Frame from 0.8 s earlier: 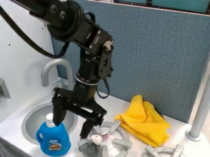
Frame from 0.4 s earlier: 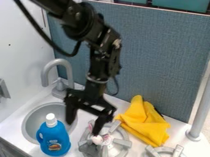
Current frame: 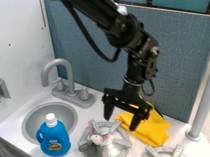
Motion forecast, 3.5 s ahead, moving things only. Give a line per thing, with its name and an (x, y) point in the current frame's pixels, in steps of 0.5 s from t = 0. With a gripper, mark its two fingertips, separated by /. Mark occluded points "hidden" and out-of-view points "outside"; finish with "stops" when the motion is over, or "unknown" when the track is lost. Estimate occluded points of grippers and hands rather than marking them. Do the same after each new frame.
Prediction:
yellow cloth: (144, 122) (144, 122) (141, 121) (138, 120) (135, 119) (125, 113) (117, 108) (106, 106)
black robot gripper: (107, 119)/(132, 130) (133, 124)/(157, 133) (134, 124)/(156, 133) (130, 122)/(150, 131) (125, 121)/(143, 129) (114, 114)/(131, 122) (104, 109)/(120, 116) (92, 111)/(108, 116)

